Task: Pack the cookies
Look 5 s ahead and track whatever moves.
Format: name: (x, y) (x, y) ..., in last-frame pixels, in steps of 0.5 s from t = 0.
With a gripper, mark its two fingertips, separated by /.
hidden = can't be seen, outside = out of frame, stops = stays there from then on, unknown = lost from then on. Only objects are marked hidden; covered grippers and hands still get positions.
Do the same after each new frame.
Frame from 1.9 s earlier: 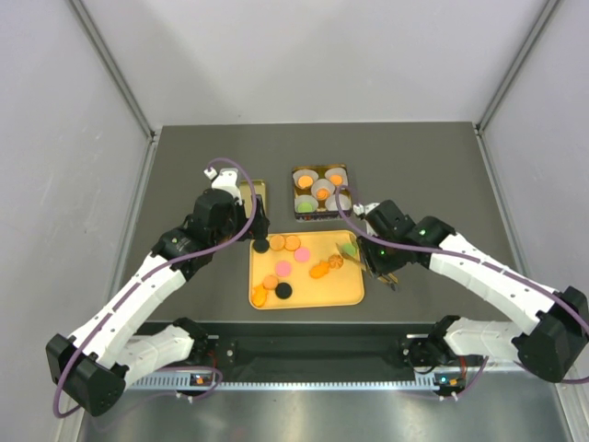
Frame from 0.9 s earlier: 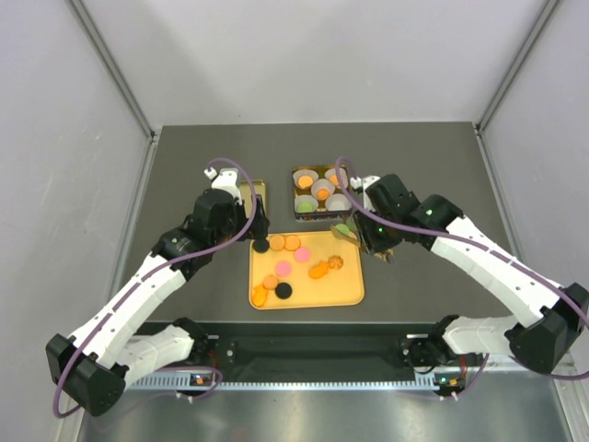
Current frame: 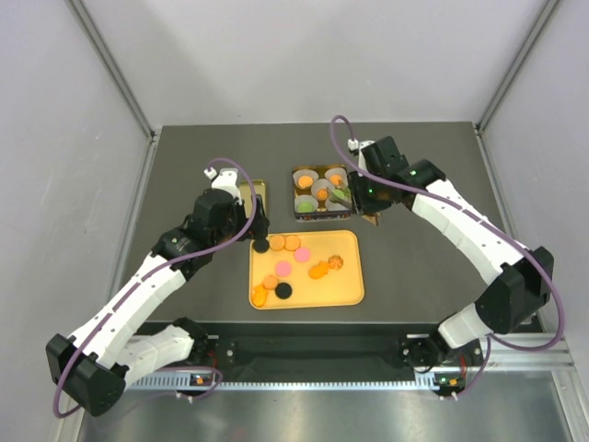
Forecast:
green round cookie: (340, 194) (340, 195) (340, 198) (339, 201) (338, 205) stops
metal tongs: (354, 205) (354, 207) (357, 208) (373, 194) (389, 179) (398, 185) (398, 202) stops
robot's left gripper: (235, 221)/(267, 222) (235, 221)/(267, 222) (235, 221)/(267, 222) (235, 221)/(267, 222) (235, 221)/(267, 222) (243, 224)/(274, 225) (243, 222)/(274, 223) (246, 222)/(277, 219) (243, 203)/(269, 198) (233, 200)/(253, 196) (197, 211)/(213, 204)
robot's right gripper: (356, 210)/(366, 207) (357, 211)/(366, 208) (356, 213)/(366, 210) (355, 215)/(367, 211) (362, 202)/(374, 199) (397, 185)/(409, 187) (390, 207)/(412, 212) (389, 197)/(418, 204) (367, 174)/(395, 180) (359, 189)/(387, 193) (357, 192)/(385, 195)

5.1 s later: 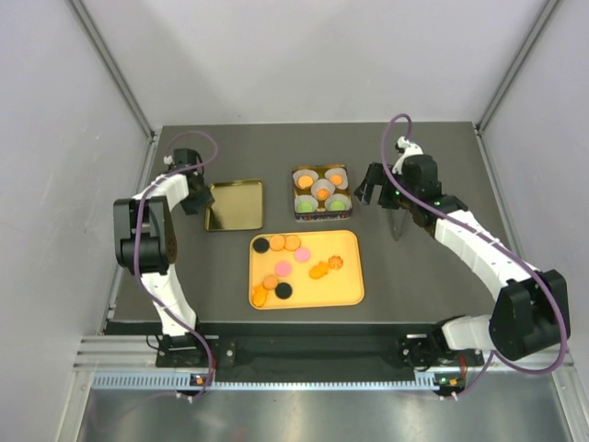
Santa tin lid with gold inside: (235, 205) (236, 194) (237, 184) (275, 181) (296, 186) (301, 184) (306, 172) (311, 164) (314, 166) (314, 166) (318, 163)
robot's left gripper: (197, 212)/(209, 206) (209, 203)/(209, 203) (210, 194)/(210, 194) (245, 184)/(245, 184) (266, 186)/(266, 186) (272, 186)/(272, 186) (256, 169)/(278, 168) (301, 186)/(324, 209) (309, 194)/(322, 219) (310, 181)/(316, 195) (315, 187)/(315, 189)
robot's right gripper: (356, 192)/(384, 195) (351, 195)/(378, 197) (328, 189)/(352, 187) (308, 173)/(328, 171) (305, 176)/(323, 176) (314, 174)/(316, 175) (318, 166)/(320, 166) (329, 158)/(330, 159) stops

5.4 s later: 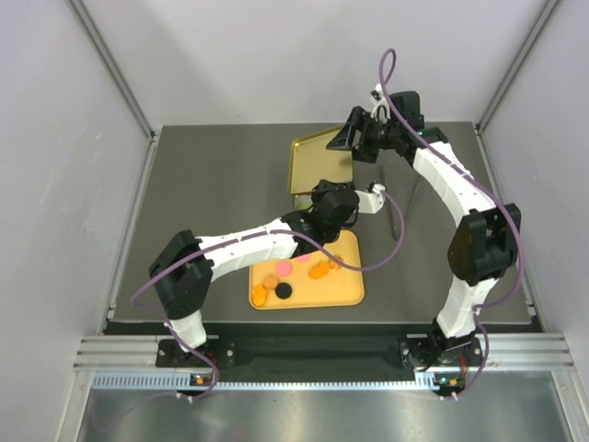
green round cookie: hidden hidden (338, 206) hidden hidden hidden hidden (337, 205) (331, 207) (313, 213) (310, 214)
Santa tin lid with gold inside: (321, 161) (331, 162) (310, 140) (315, 152) (326, 170) (329, 180) (328, 180) (325, 177) (321, 177) (318, 186) (314, 188)
square cookie tin with paper cups: (322, 192) (322, 192) (322, 192) (322, 192) (322, 192) (322, 192) (322, 192) (321, 193) (315, 196) (297, 200) (294, 201)
robot's left gripper: (323, 182)/(324, 184) (330, 184)/(332, 186) (306, 143)/(309, 144) (312, 150)/(313, 150) (317, 172)/(317, 170) (313, 174)/(313, 172) (311, 172)/(311, 170) (308, 171)/(308, 169) (304, 170)/(304, 169) (303, 179)/(303, 177) (299, 177)/(298, 175)
robot's right gripper: (329, 147)/(344, 155) (375, 106)/(399, 116) (379, 138)/(403, 148) (369, 142)/(391, 151) (356, 157)/(376, 164) (343, 168)/(362, 175) (335, 175)/(352, 183) (337, 179)/(349, 184) (338, 181)/(348, 186) (336, 183)/(349, 189) (330, 186)/(343, 194)

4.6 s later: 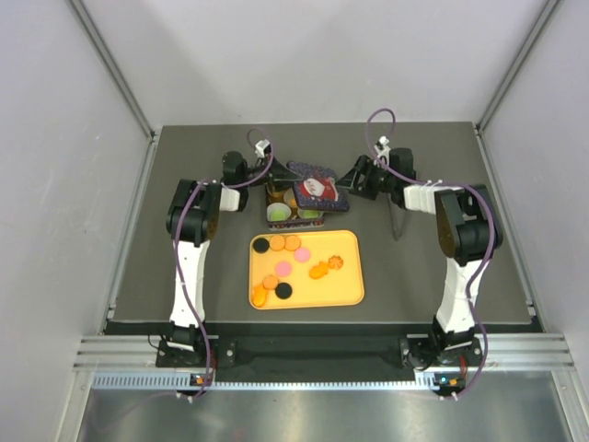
Santa tin lid with gold inside: (318, 187) (314, 188) (311, 189) (303, 193) (300, 194) (298, 195) (296, 195) (294, 194) (290, 195) stops
robot's left gripper: (302, 179)/(302, 177) (297, 179)/(297, 177) (294, 181)/(293, 179) (288, 187)/(287, 180) (280, 188)/(281, 181) (270, 192)/(274, 184) (262, 193)/(268, 185) (249, 191)/(258, 183) (254, 199)/(267, 191) stops
robot's right gripper: (336, 184)/(348, 191) (329, 187)/(341, 194) (323, 186)/(331, 191) (323, 186)/(326, 189) (321, 188)/(324, 191) (317, 185)/(320, 188) (316, 187)/(320, 189) (315, 187)/(318, 189) (310, 187)/(313, 189) stops

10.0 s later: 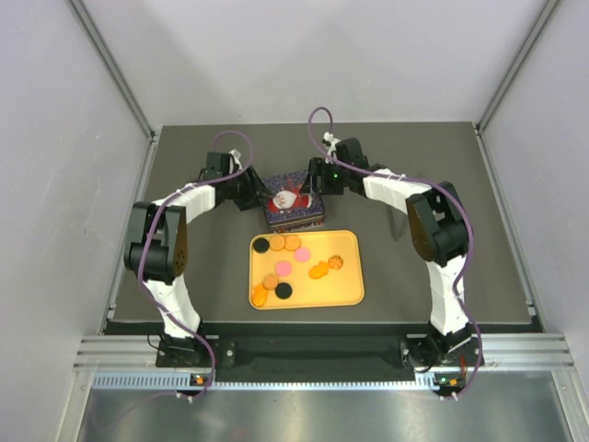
robot's left gripper: (263, 204)/(274, 196) (263, 205)/(276, 197) (264, 205)/(279, 197) (268, 206)/(283, 199) (270, 207)/(285, 200) (271, 207)/(286, 200) (271, 207)/(285, 200) (268, 201)/(283, 193) (267, 199)/(282, 192) (267, 202)/(283, 195) (265, 197)/(281, 189)
robot's right gripper: (301, 193)/(316, 193) (303, 191)/(315, 192) (301, 193)/(317, 194) (305, 200)/(325, 201) (323, 207)/(343, 212) (319, 214)/(337, 220) (317, 218)/(327, 222) (315, 217)/(321, 219) (304, 226)/(318, 227) (313, 222)/(331, 225) (323, 187)/(340, 192)

